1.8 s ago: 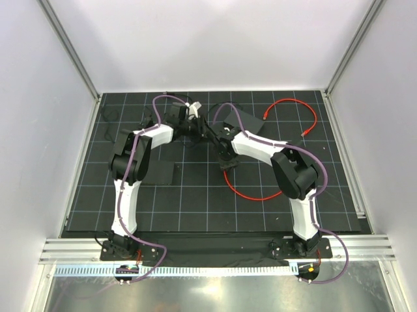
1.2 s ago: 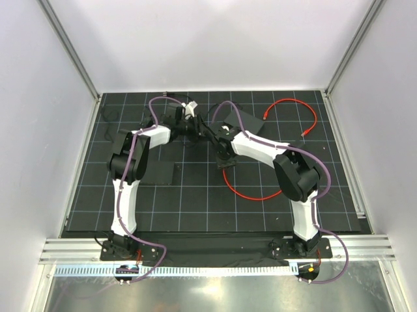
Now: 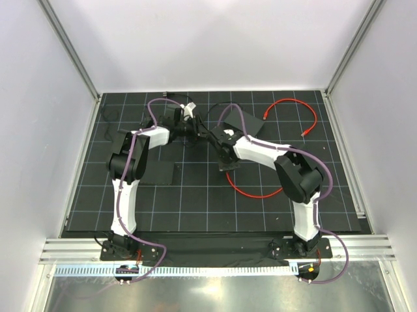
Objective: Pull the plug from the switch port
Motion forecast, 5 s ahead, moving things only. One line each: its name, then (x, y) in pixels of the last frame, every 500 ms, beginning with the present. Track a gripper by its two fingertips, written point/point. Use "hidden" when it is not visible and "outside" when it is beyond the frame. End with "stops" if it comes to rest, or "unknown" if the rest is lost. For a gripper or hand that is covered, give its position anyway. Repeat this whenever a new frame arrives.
red ethernet cable: (257, 183) (274, 158) (284, 141) (292, 129) stops
black network switch: (244, 123) (244, 123) (244, 123) (244, 123) (244, 123) (244, 123) (243, 124) (235, 139) (223, 144) (220, 145) (215, 147)
black power cord with plug: (214, 117) (214, 117) (214, 117) (214, 117) (214, 117) (214, 117) (214, 118) (216, 124) (213, 126) stops
left gripper: (215, 138)/(212, 133) (215, 137)/(211, 132) (215, 137)/(211, 132) (216, 137)/(212, 131) (219, 138)/(215, 132) (225, 140)/(221, 135) (225, 138)/(222, 133) (222, 139)/(219, 133) (216, 138)/(214, 133) (218, 140)/(220, 136) (214, 141)/(218, 136)
right gripper: (224, 172)/(229, 171) (264, 125)/(268, 128) (283, 111)/(286, 115) (294, 101)/(297, 106) (288, 98)/(293, 106) (261, 96)/(271, 108) (241, 109)/(254, 117) (234, 129)/(247, 137) (228, 134)/(238, 142) (228, 135)/(236, 142) (225, 140)/(233, 148)

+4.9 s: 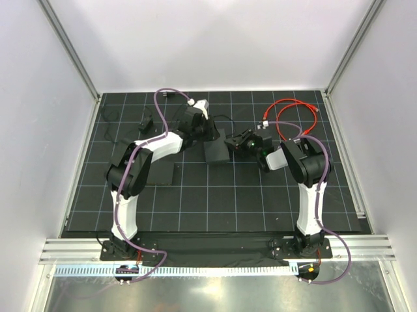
black network switch: (216, 146) (211, 148) (208, 150) (208, 150) (208, 150) (208, 149) (208, 148) (209, 147) stops
left gripper: (215, 140)/(219, 136) (211, 143)/(216, 139) (209, 145)/(215, 141) (208, 144)/(214, 140) (206, 142)/(215, 138) (204, 140)/(215, 136) (204, 140)/(216, 135) (204, 140)/(216, 135) (206, 140)/(217, 135) (206, 140)/(218, 135) (202, 150)/(210, 143)
right gripper: (225, 140)/(233, 148) (224, 141)/(232, 149) (222, 140)/(230, 150) (220, 139)/(229, 150) (220, 140)/(228, 151) (220, 139)/(227, 150) (220, 138)/(226, 147) (221, 137)/(225, 143) (223, 136)/(226, 140) (232, 132)/(235, 136) (233, 114)/(234, 120)

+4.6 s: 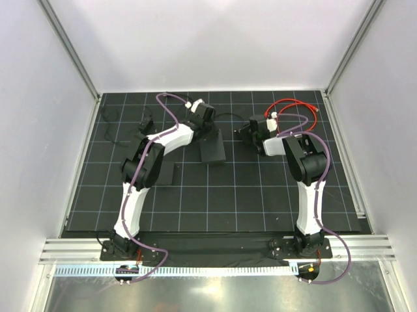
black network switch: (212, 146) (212, 146) (212, 146) (212, 146) (212, 146) (212, 146) (212, 146) (212, 147) (208, 146) (216, 147) (238, 139)
black power cord with plug: (216, 126) (212, 120) (196, 120) (197, 120) stops
left gripper: (207, 140)/(218, 135) (200, 154)/(207, 147) (171, 147)/(180, 140) (172, 148)/(181, 141) (174, 149)/(182, 142) (176, 150)/(184, 143) (170, 146)/(177, 141) stops
right gripper: (236, 131)/(238, 135) (231, 107)/(233, 114) (191, 113)/(194, 120) (191, 116)/(195, 124) (191, 119)/(196, 128) (198, 135)/(203, 144) (200, 148)/(205, 159) (200, 151)/(206, 162) (194, 147)/(202, 158) (200, 149)/(208, 160) (236, 139)/(244, 151)

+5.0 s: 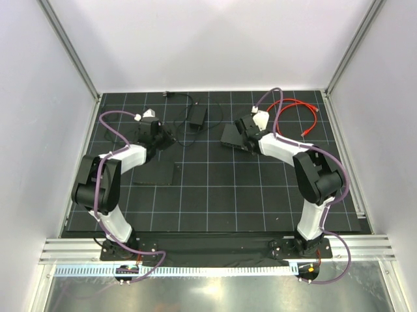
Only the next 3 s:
left gripper: (169, 145)/(176, 140) (169, 145)/(176, 140) (169, 146)/(177, 140) (169, 146)/(177, 141) (169, 146)/(177, 141) (173, 156)/(180, 149) (177, 168)/(183, 157)
right gripper: (239, 138)/(247, 150) (243, 144)/(250, 157) (244, 144)/(250, 157) (246, 142)/(251, 154) (248, 136)/(254, 148) (253, 146)/(259, 160) (257, 159)/(265, 174)

